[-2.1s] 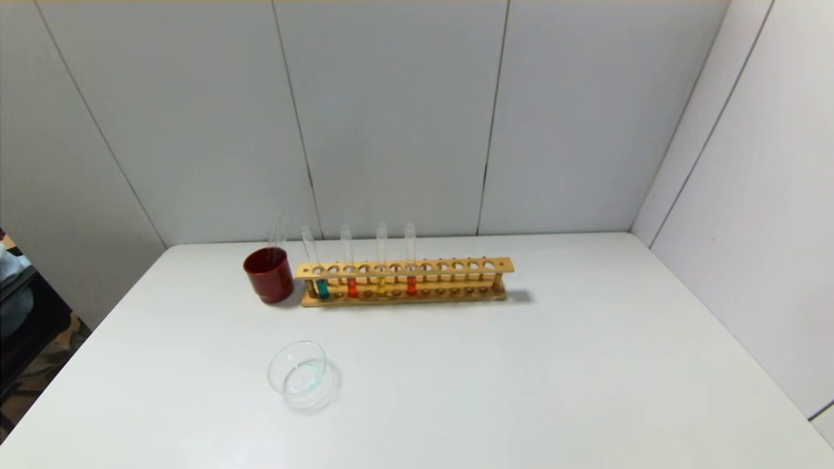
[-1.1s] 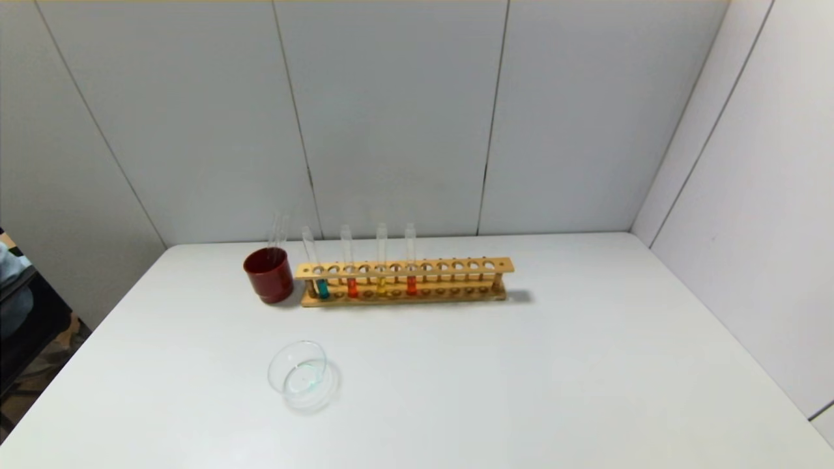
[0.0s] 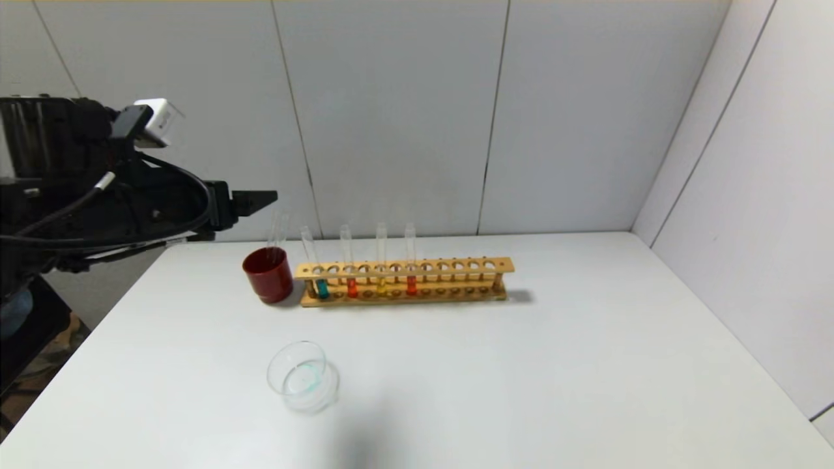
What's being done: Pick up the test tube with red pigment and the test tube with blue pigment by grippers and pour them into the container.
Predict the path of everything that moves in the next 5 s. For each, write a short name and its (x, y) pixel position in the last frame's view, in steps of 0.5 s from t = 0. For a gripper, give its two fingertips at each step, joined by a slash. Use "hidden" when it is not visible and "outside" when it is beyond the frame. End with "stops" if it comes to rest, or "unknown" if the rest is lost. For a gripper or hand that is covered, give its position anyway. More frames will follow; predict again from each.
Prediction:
test tube with blue liquid: (315, 262) (315, 262) (315, 262) (315, 262) (315, 262) (316, 262) (317, 263) (285, 209) (246, 171) (211, 203) (221, 224)
robot's left gripper: (212, 188)/(271, 189) (253, 220)/(305, 219) (273, 237)/(322, 238) (283, 238)/(330, 239) (292, 244)/(335, 245) (310, 248)/(323, 249) (315, 245)/(322, 245) (288, 186)/(296, 186) (240, 152)/(251, 153) (213, 187)/(223, 191) (232, 226)/(237, 235)

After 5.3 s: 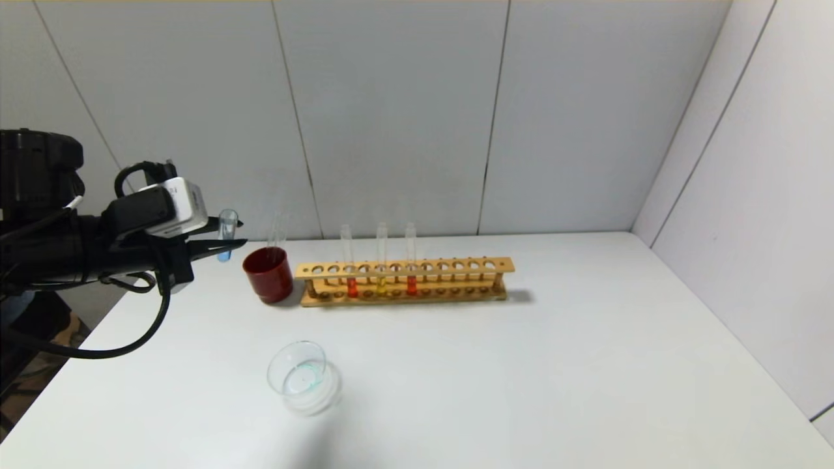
test tube with blue liquid: (227, 234) (231, 261) (232, 278) (245, 286) (264, 289) (271, 286) (275, 287) (280, 286) (285, 284) stops
robot's left gripper: (237, 224)/(241, 234) (244, 246)/(245, 257) (244, 271)/(243, 281) (256, 279)/(254, 289) (274, 286)/(271, 295) (283, 282)/(280, 291) (287, 286)/(283, 293) (289, 288)/(286, 295) (297, 282)/(293, 288) stops

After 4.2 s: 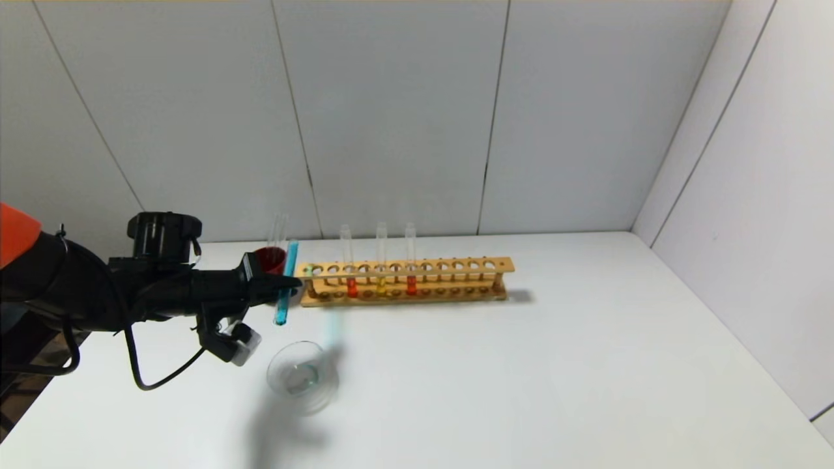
test tube with blue liquid: (287, 283) (287, 280) (288, 278) (288, 276) (285, 271) (281, 265) (282, 260) (283, 260) (281, 260) (268, 245) (238, 193)
robot's left gripper: (298, 282)/(294, 288) (299, 282)/(296, 287) (300, 275)/(297, 280) (299, 272)/(295, 277) (297, 268)/(293, 273) (293, 263)/(289, 267) (292, 262)/(289, 266) (293, 261)/(289, 265) (293, 265)/(289, 269) (278, 229)/(276, 237) (206, 161)/(214, 169)

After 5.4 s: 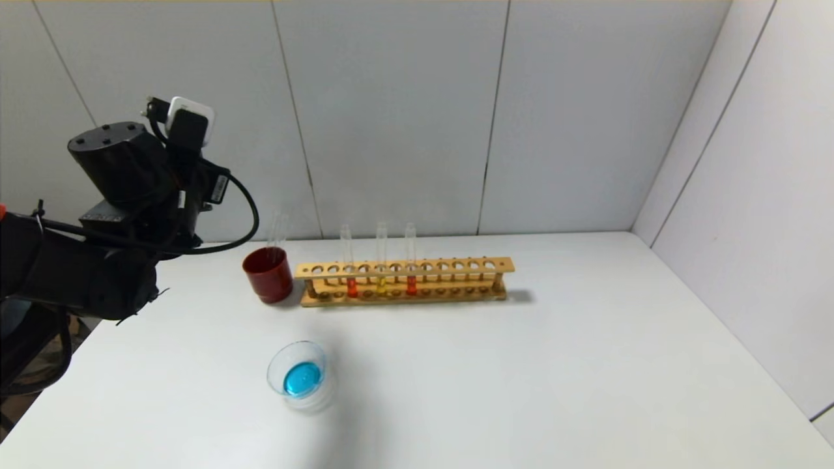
robot's left gripper: (184, 146)/(195, 149) (224, 188)/(234, 188) (242, 202)/(251, 200) (235, 210)/(244, 208) (235, 219)/(243, 216) (240, 223)/(255, 219) (223, 218)/(273, 208) (214, 186)/(274, 178) (269, 226)/(334, 222) (294, 258)/(357, 251) (306, 248)/(362, 240)

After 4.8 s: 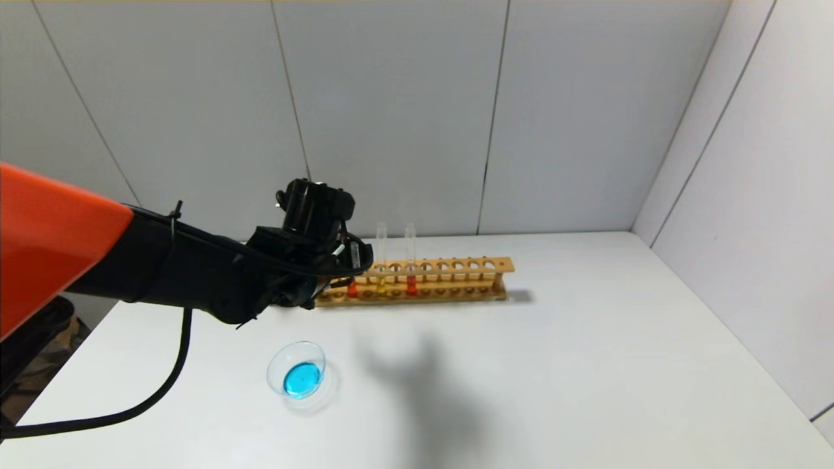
test tube with red liquid: (349, 261) (349, 261) (349, 261) (349, 261) (349, 260) (333, 212) (299, 189) (261, 206) (230, 235) (243, 258) (254, 262)
robot's left gripper: (308, 252)/(367, 245) (311, 244)/(363, 238) (319, 246)/(368, 244) (340, 244)/(357, 244) (348, 242)/(356, 242) (335, 197)/(344, 198) (303, 157)/(314, 158) (268, 192)/(277, 199) (247, 228)/(251, 240) (256, 239)/(256, 252) (282, 256)/(281, 268)

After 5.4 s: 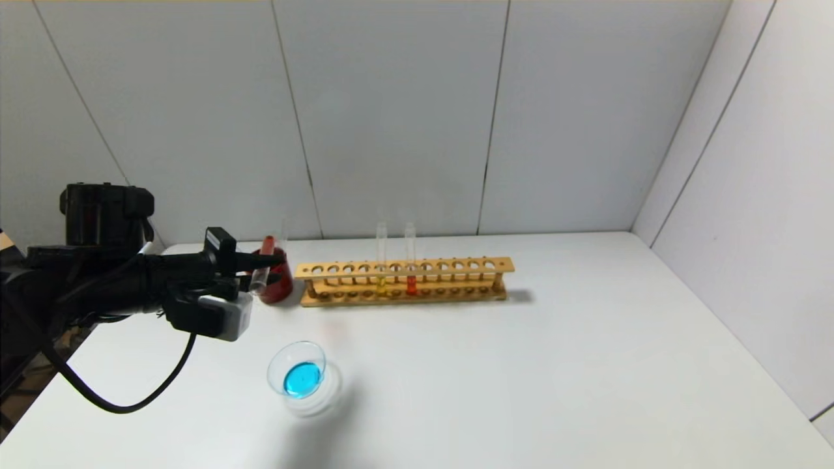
test tube with red liquid: (263, 264) (273, 268) (283, 272) (289, 278) (294, 277) (297, 274) stops
robot's left gripper: (279, 260)/(277, 270) (288, 272)/(285, 282) (297, 271)/(294, 279) (303, 280)/(300, 288) (309, 276)/(305, 283) stops

